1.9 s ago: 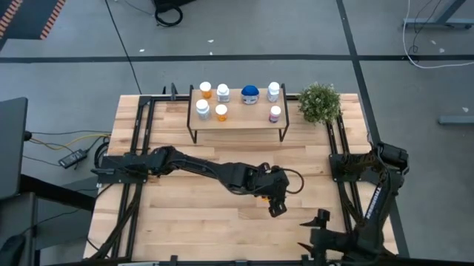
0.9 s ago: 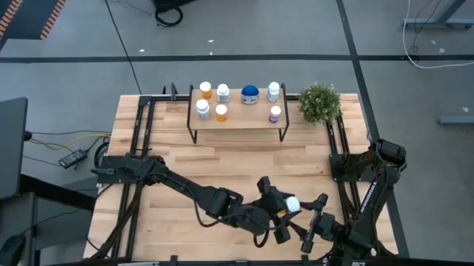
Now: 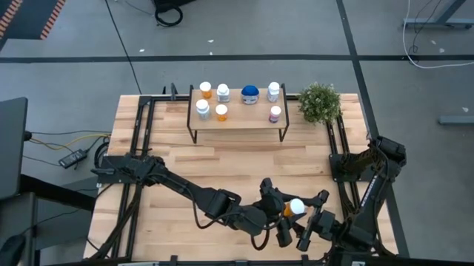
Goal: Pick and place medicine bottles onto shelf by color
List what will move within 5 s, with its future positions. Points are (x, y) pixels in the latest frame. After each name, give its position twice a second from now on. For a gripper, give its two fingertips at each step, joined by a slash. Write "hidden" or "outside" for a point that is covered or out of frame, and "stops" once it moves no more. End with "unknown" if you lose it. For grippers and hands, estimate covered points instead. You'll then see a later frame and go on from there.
orange pill bottle with white cap: (293, 208) (294, 209) (294, 209) (293, 210) (289, 206) (275, 186) (263, 169) (259, 163) (254, 152) (245, 141) (235, 130)
robot's left gripper: (299, 196)/(305, 211) (301, 196)/(307, 211) (299, 200)/(305, 215) (299, 201)/(305, 217) (294, 204)/(299, 223) (257, 198)/(263, 211) (222, 169)/(227, 176) (208, 161)/(210, 165) (213, 166)/(214, 171) (215, 168)/(215, 173) (215, 162)/(215, 167)
robot's right gripper: (282, 214)/(290, 197) (282, 215)/(289, 198) (282, 214)/(288, 200) (284, 214)/(289, 202) (283, 213)/(288, 202) (266, 186)/(273, 177) (258, 170)/(266, 162) (258, 171)/(266, 162) (252, 153)/(260, 146) (237, 140)/(244, 132) (232, 134)/(239, 128)

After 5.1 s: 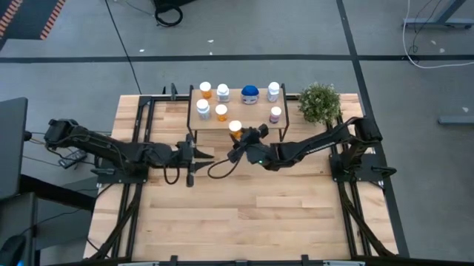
orange pill bottle with white cap: (236, 130) (244, 121) (248, 115) (247, 114) (248, 115) (244, 117) (243, 118) (243, 120) (243, 119) (245, 114) (246, 113)
robot's right gripper: (231, 133)/(238, 127) (239, 122)/(247, 117) (243, 117)/(251, 113) (242, 116)/(250, 113) (242, 116)/(252, 112) (240, 117)/(250, 112) (240, 123)/(251, 116) (240, 130)/(251, 124) (232, 133)/(242, 125) (233, 128)/(242, 120) (233, 125)/(243, 118)

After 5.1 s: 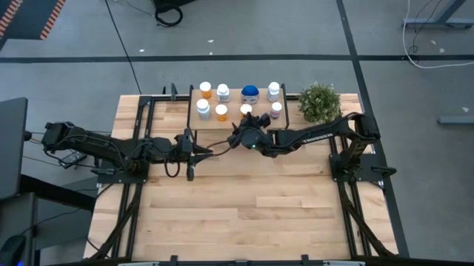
robot's left gripper: (213, 151)/(214, 154) (213, 151)/(214, 154) (214, 149)/(214, 151) (205, 138)/(205, 138) (192, 148)/(192, 148) (190, 152)/(190, 152) (190, 154)/(190, 154) (186, 153)/(186, 154) stops
robot's right gripper: (233, 123)/(243, 116) (231, 125)/(242, 118) (232, 137)/(239, 126) (256, 145)/(256, 141) (277, 142)/(277, 140) (283, 148)/(283, 147) (285, 147)/(285, 146) (290, 148)/(290, 146) (292, 146)/(293, 145) stops

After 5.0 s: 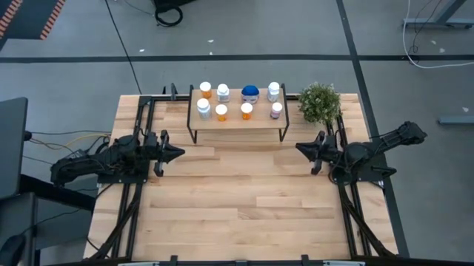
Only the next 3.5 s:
robot's right gripper: (295, 145)/(295, 144) (302, 136)/(302, 135) (314, 127)/(313, 126) stops

